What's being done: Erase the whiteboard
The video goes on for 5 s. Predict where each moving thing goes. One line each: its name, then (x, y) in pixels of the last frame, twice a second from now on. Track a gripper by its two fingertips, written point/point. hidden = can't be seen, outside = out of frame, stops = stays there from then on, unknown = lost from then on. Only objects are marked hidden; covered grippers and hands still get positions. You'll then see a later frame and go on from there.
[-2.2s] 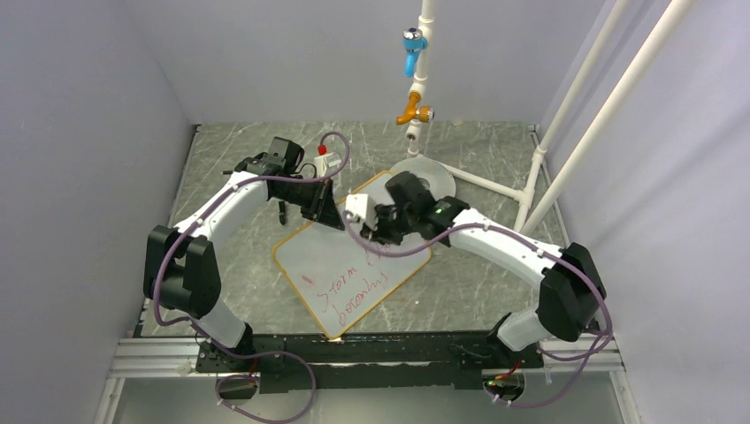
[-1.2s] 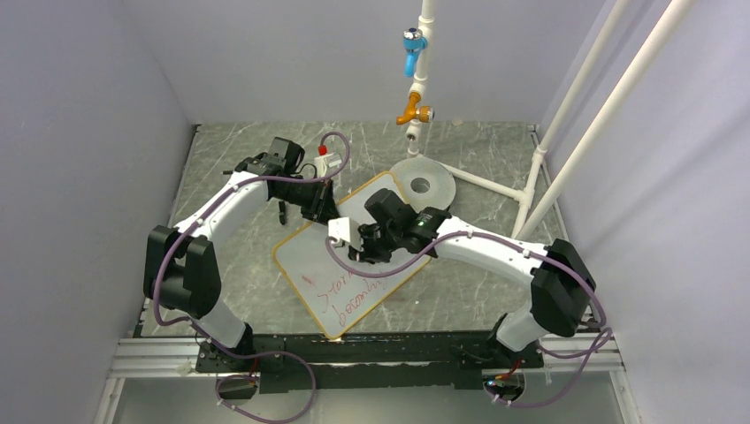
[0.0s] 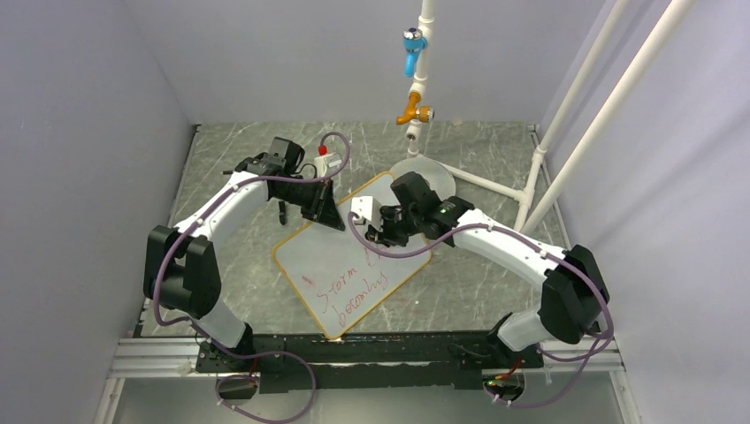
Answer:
small eraser: (379, 238) (383, 234) (380, 237) (382, 235) (399, 213) (388, 216) (380, 221) (394, 204) (396, 209) (402, 214) (395, 224)
robot's right gripper: (377, 239)/(377, 237) (373, 245)/(373, 244) (393, 225)/(393, 224) (386, 231)/(386, 230) (375, 239)/(375, 237) (390, 212)/(391, 210) (383, 216)/(383, 215) (369, 231)/(369, 230) (391, 210)/(391, 209) (401, 215)/(402, 214) (387, 233)/(387, 232)

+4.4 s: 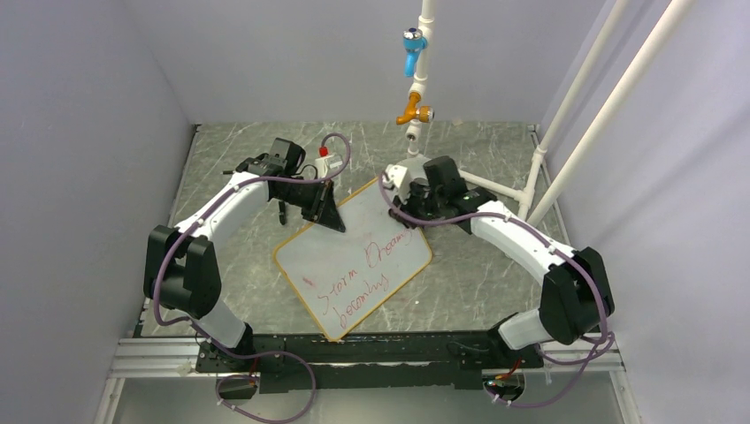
small eraser: (403, 213) (395, 223) (388, 233) (389, 231) (390, 226) (390, 222) (382, 224) (375, 227) (373, 233) (371, 240) (375, 251)
robot's right gripper: (397, 218)/(397, 217) (382, 238)/(382, 236) (383, 239)/(383, 238) (403, 219)/(403, 218) (397, 219)/(397, 218) (387, 223)/(387, 222) (401, 211)/(401, 210) (374, 223)/(375, 222) (366, 228)/(366, 227) (379, 200)/(379, 198) (387, 237)/(387, 235)

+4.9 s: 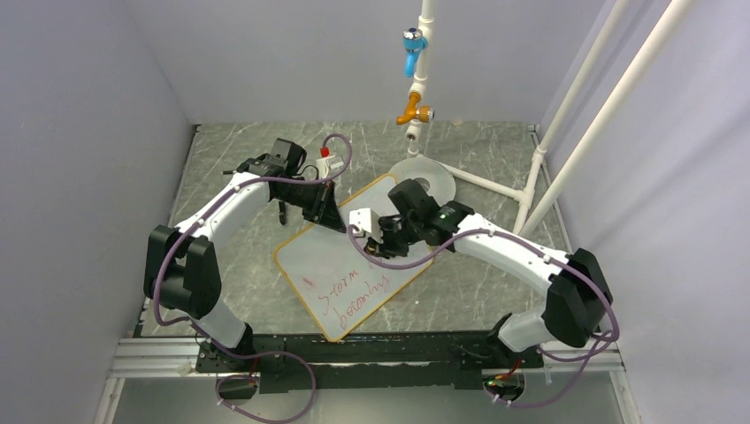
small eraser: (376, 248) (371, 256) (366, 264) (355, 288) (345, 303) (330, 295) (325, 283) (325, 288) (331, 312) (322, 290) (324, 313)
robot's left gripper: (345, 230)/(346, 230) (346, 230)/(346, 230) (349, 236)/(349, 236) (351, 235)/(351, 235) (354, 232)/(354, 232) (356, 226)/(356, 226) (358, 221)/(358, 221) stops
robot's right gripper: (375, 251)/(375, 250) (362, 268)/(362, 267) (368, 256)/(368, 254) (362, 258)/(362, 256) (347, 281)/(347, 279) (332, 273)/(332, 271) (340, 292)/(340, 291) (330, 275)/(330, 273) (334, 297)/(333, 295) (326, 276)/(326, 274) (328, 295)/(328, 294)

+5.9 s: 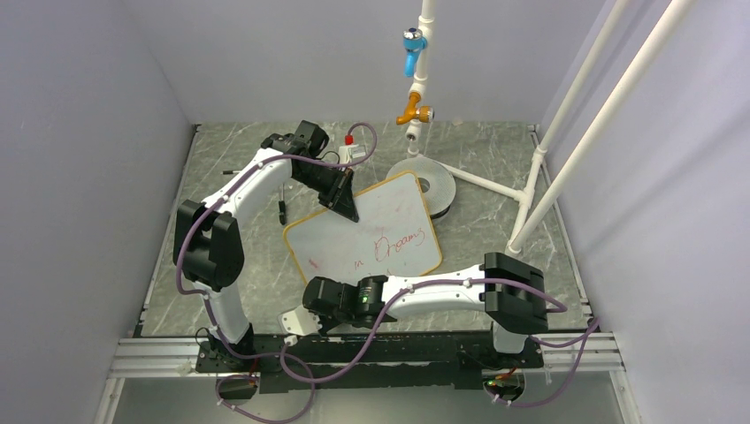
small eraser: (323, 320) (325, 294) (326, 268) (324, 258) (341, 252) (350, 257) (350, 278) (358, 268) (362, 265) (368, 260) (377, 251)
robot's right gripper: (329, 303)/(328, 301) (335, 300)/(334, 299) (332, 266)/(332, 265) (326, 254)/(326, 253) (341, 249)/(341, 247) (349, 275)/(349, 274) (352, 281)/(351, 280) (364, 253)/(364, 251) (360, 283)/(360, 282) (372, 255)/(372, 254) (366, 274)/(366, 272)

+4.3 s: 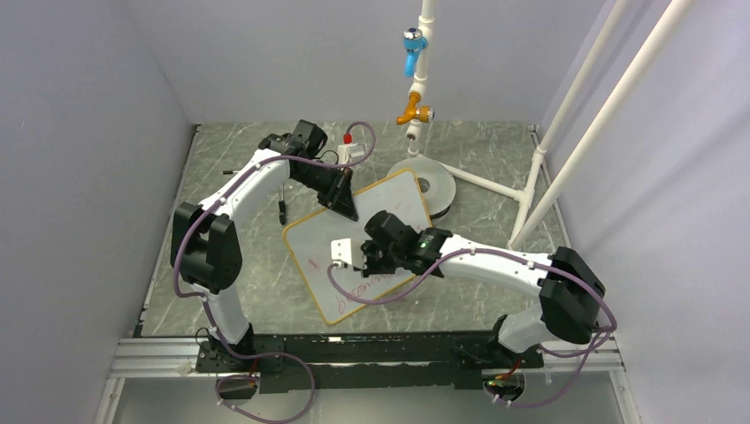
small eraser: (366, 262) (375, 253) (378, 254) (377, 260) (390, 250) (389, 259) (388, 260) (385, 258) (386, 247) (388, 239) (392, 242)
robot's right gripper: (368, 263)/(368, 262) (364, 276)/(364, 275) (389, 235)/(389, 234) (378, 260)/(378, 259) (385, 248)/(385, 247) (393, 253)/(393, 252) (381, 262)/(381, 260) (388, 254)/(388, 253) (382, 282)/(382, 281) (383, 242)/(383, 240) (387, 266)/(387, 265)

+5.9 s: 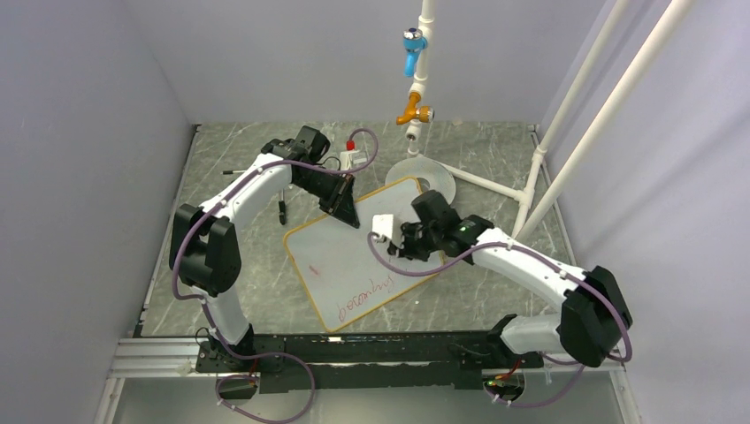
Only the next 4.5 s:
small eraser: (400, 247) (401, 249) (395, 257) (386, 266) (387, 253) (386, 262) (388, 255) (390, 239) (404, 206) (386, 218)
robot's right gripper: (398, 253)/(399, 251) (395, 268)/(395, 266) (399, 244)/(399, 242) (387, 272)/(387, 271) (385, 266)/(385, 264) (393, 243)/(394, 241) (390, 260)/(390, 258) (381, 252)/(382, 250) (398, 207)/(399, 206) (380, 215)/(381, 213)

